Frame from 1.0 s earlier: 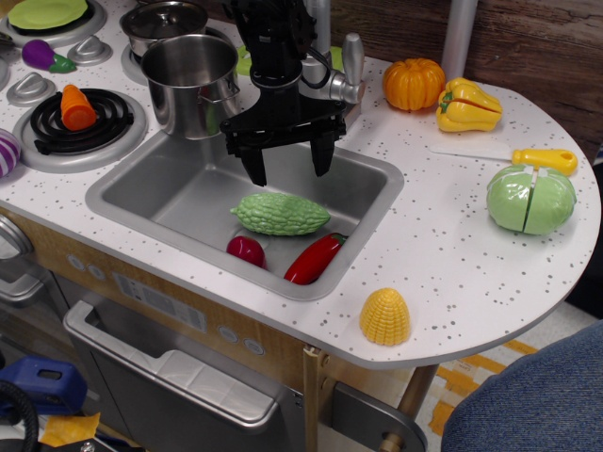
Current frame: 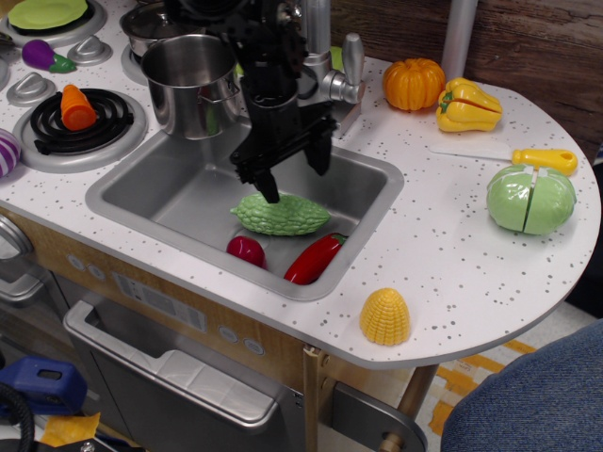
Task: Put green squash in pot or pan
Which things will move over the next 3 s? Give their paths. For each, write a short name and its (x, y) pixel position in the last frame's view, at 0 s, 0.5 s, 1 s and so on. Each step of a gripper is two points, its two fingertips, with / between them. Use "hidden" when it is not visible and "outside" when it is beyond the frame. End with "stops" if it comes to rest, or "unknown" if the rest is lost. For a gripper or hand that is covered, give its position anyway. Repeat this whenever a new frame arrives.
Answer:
bumpy green squash: (281, 215) (281, 215) (280, 214) (281, 210) (285, 215) (252, 173) (207, 141)
black robot gripper: (273, 202)/(321, 174) (271, 217)/(308, 183) (267, 234)/(296, 196) (259, 236)/(285, 196) (259, 239)/(284, 202) (219, 194)/(253, 158) (167, 154)/(215, 123)

